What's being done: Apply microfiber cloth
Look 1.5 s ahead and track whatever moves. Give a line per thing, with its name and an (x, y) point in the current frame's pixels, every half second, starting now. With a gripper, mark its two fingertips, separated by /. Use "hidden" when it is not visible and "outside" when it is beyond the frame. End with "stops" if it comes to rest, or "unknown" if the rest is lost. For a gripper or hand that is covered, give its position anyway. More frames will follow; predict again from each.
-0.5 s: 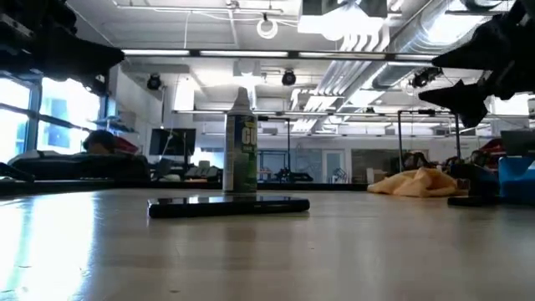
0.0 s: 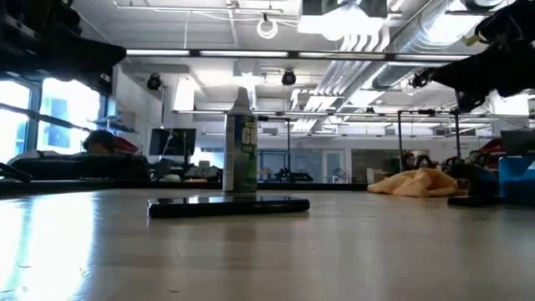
left gripper: (125, 52)/(110, 93) (125, 60)/(110, 100) (131, 67)/(109, 102) (132, 69)/(109, 103)
right gripper: (430, 77)/(412, 83) (415, 79)/(412, 83) stops

